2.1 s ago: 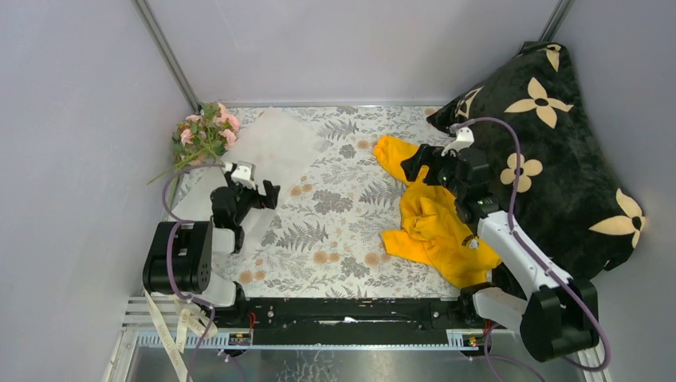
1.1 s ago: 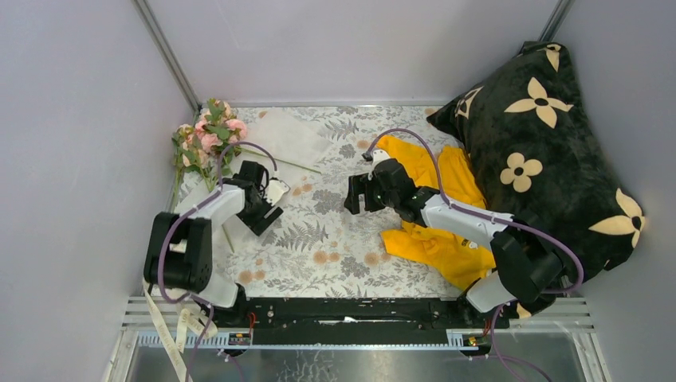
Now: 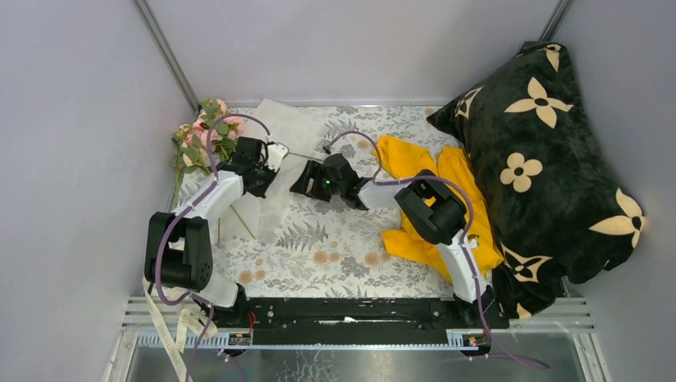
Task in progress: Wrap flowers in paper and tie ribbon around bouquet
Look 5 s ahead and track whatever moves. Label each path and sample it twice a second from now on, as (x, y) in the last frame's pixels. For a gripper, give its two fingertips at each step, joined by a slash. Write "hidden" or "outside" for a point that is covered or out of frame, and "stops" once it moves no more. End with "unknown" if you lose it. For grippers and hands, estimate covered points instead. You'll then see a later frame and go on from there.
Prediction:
white wrapping paper: (256, 169) (256, 169) (256, 169) (259, 169) (290, 170) (309, 148) (323, 176) (336, 175) (341, 178) stops
pink flower stem with bud: (251, 142) (251, 140) (251, 140) (249, 140) (251, 136) (243, 137) (234, 137) stops
robot's left gripper: (264, 190)/(264, 190) (264, 183)/(264, 183) (265, 183)/(265, 183) (259, 179)/(259, 179) (260, 165)/(260, 165) (250, 153)/(250, 153) (254, 159)/(254, 159) (274, 137)/(274, 137) (231, 131)/(253, 135) (204, 177)/(218, 170) (213, 174)/(220, 170)
robot's right gripper: (292, 190)/(307, 194) (287, 170)/(302, 176) (291, 160)/(303, 167) (293, 172)/(293, 172) (324, 157)/(324, 157) (361, 128)/(361, 128) (396, 187)/(396, 187) (409, 206)/(415, 207) (424, 182)/(442, 183) (371, 185)/(385, 181) (357, 193)/(370, 189)

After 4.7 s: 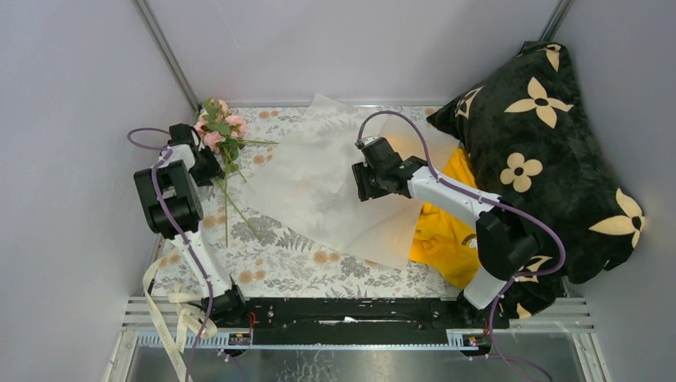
peach flower stem: (221, 176) (218, 174) (177, 158) (208, 112) (242, 123) (277, 135) (332, 123) (340, 148) stops
robot's left gripper: (211, 182)/(221, 176) (217, 171)/(217, 171) (173, 148)/(173, 148) (210, 107)/(210, 107) (272, 123)/(272, 123) (285, 130)/(285, 130) (233, 150)/(246, 143) (240, 160)/(248, 154) (253, 146)/(262, 138) (255, 146)/(263, 136) (249, 140)/(249, 140)
robot's right gripper: (360, 195)/(373, 191) (356, 194)/(369, 190) (346, 202)/(358, 198) (326, 194)/(337, 188) (273, 169)/(288, 158) (268, 165)/(268, 165) (337, 144)/(337, 144) (350, 156)/(360, 155) (355, 154)/(365, 153) (356, 164)/(366, 163) (354, 160)/(364, 160)

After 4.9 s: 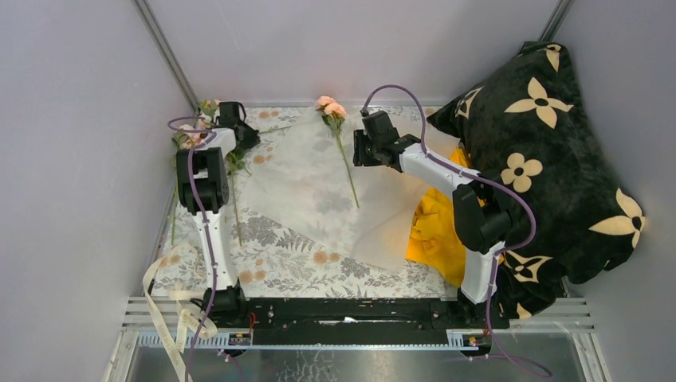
pink flower stem with bud: (231, 134) (234, 132) (235, 131) (235, 130) (237, 130) (242, 132) (247, 133) (259, 139) (332, 131) (357, 155) (362, 157)
robot's left gripper: (253, 140)/(253, 140) (241, 141)/(241, 141) (252, 90)/(271, 102) (244, 116)/(255, 134) (243, 132)/(243, 132) (221, 98)/(221, 98) (259, 137)/(259, 137) (281, 144)/(281, 144) (265, 107)/(276, 138) (216, 154)/(231, 150) (223, 165)/(233, 159)
robot's right gripper: (354, 161)/(365, 160) (354, 162)/(365, 162) (354, 165)/(366, 164) (355, 168)/(366, 167) (354, 167)/(366, 165) (355, 158)/(367, 156) (362, 146)/(383, 138) (299, 193)/(308, 187) (332, 178)/(332, 178) (349, 175)/(362, 174) (353, 176)/(367, 173)

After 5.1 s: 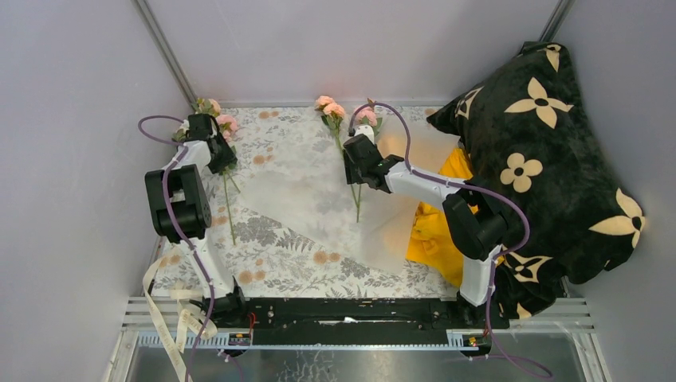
peach flower stem: (218, 142) (216, 140) (215, 132) (262, 67) (336, 114) (355, 129) (357, 151) (352, 166) stops
pink flower stem: (228, 175) (228, 175) (227, 175) (227, 175) (227, 175) (227, 175) (227, 175) (228, 174) (236, 143) (264, 127) (291, 136)
robot's left gripper: (223, 167)/(232, 162) (223, 170)/(230, 166) (215, 160)/(215, 160) (253, 113)/(253, 113) (313, 159)/(313, 159) (253, 151)/(269, 148) (220, 177)/(235, 173) (227, 171)/(229, 170) (229, 146)/(229, 146) (274, 129)/(274, 129) (255, 133)/(268, 128)
robot's right gripper: (352, 175)/(366, 172) (351, 176)/(364, 173) (349, 174)/(363, 171) (306, 147)/(322, 146) (295, 139)/(303, 144) (338, 146)/(338, 146) (356, 167)/(367, 166) (358, 168)/(370, 166) (332, 165)/(345, 163) (267, 167)/(282, 162) (293, 175)/(293, 175)

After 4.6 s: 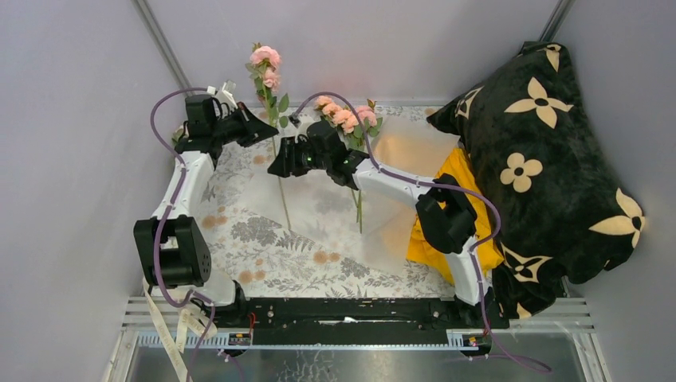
pink flower stem: (274, 130) (298, 138) (322, 146) (346, 154) stops
pale pink flower stem: (182, 177) (182, 177) (182, 177) (182, 177) (199, 180) (216, 182) (225, 173) (227, 155) (244, 143) (291, 142) (337, 141)
robot's left gripper: (277, 129)/(277, 129) (218, 138)/(234, 132) (155, 191)/(177, 188) (172, 191)/(185, 190) (189, 194)/(189, 194) (209, 207)/(212, 206) (216, 176)/(231, 177) (228, 171)/(228, 171) (250, 115)/(250, 115) (286, 122)/(286, 122) (247, 161)/(265, 148)
robot's right gripper: (269, 170)/(278, 168) (326, 171)/(326, 171) (354, 171)/(364, 170) (356, 170)/(366, 169) (356, 166)/(366, 165) (357, 166)/(367, 165) (356, 168)/(367, 166) (354, 164)/(365, 161) (281, 175)/(298, 164) (272, 167)/(278, 166) (339, 154)/(340, 154)

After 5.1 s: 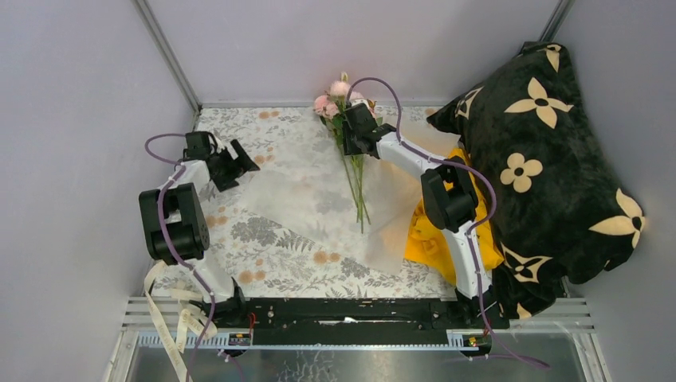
white wrapping paper: (346, 187) (346, 185) (346, 185) (345, 187) (316, 196) (308, 196) (304, 196) (303, 196) (303, 195) (302, 194) (293, 191)
peach flower stem: (340, 148) (340, 148) (340, 148) (334, 149) (305, 154) (292, 152) stops
pink flower stem with bud: (363, 157) (363, 157) (363, 157) (358, 158) (329, 164) (318, 162) stops
peach flower stem: (352, 166) (355, 168) (355, 168) (349, 169) (318, 174) (305, 172) stops
pink flower stem: (346, 154) (346, 154) (346, 154) (341, 155) (310, 160) (299, 158) stops
pale pink flower stem: (350, 141) (371, 151) (365, 152) (358, 153) (326, 160) (311, 157) stops
robot's left gripper: (239, 180)/(258, 166) (252, 177)/(270, 165) (269, 175)/(285, 166) (286, 180)/(286, 180) (240, 175)/(240, 175) (234, 181)/(234, 181) (209, 159)/(226, 157) (289, 204)/(300, 223) (306, 244)/(305, 272) (311, 242)/(311, 256) (315, 244)/(315, 244)
robot's right gripper: (347, 149)/(357, 148) (393, 147)/(414, 147) (428, 162)/(450, 168) (429, 170)/(449, 178) (413, 167)/(433, 171) (355, 173)/(374, 169) (361, 235)/(379, 233) (349, 243)/(367, 243) (339, 236)/(348, 237) (335, 234)/(347, 235) (347, 190)/(364, 190)

